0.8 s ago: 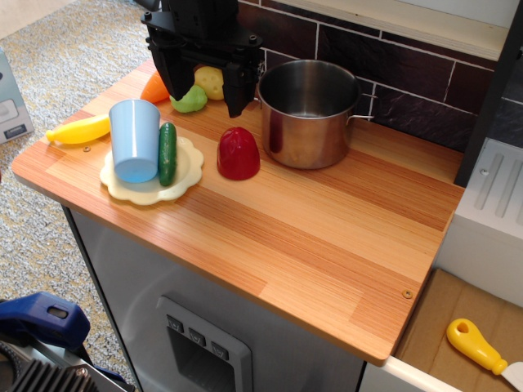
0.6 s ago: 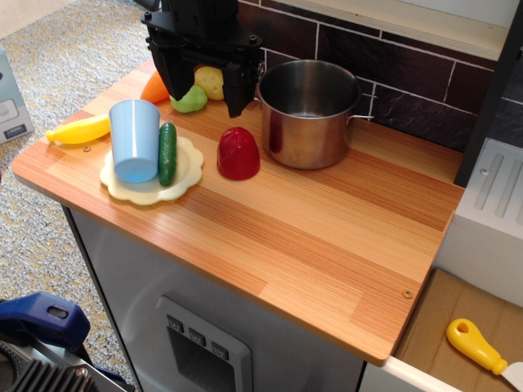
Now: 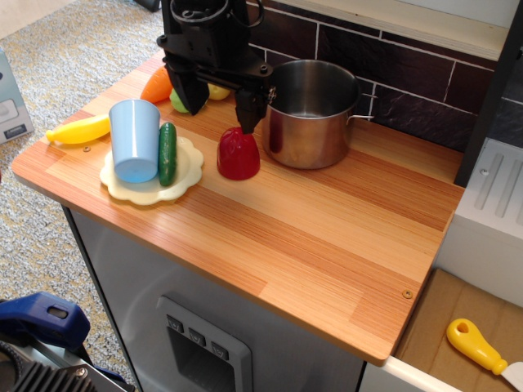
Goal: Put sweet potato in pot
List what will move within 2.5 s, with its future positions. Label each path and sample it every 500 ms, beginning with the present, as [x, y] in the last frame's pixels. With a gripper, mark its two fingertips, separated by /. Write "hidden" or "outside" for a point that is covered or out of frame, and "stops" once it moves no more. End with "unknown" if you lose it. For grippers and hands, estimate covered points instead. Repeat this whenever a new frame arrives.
red toy sweet potato half: [238, 154] [239, 155] [242, 156] [243, 135] [242, 98] [240, 61]
black robot gripper: [194, 114]/[247, 133] [208, 128]/[258, 147] [218, 149]/[265, 165] [220, 136]/[267, 152] [218, 99]/[266, 117] [216, 63]/[265, 82]

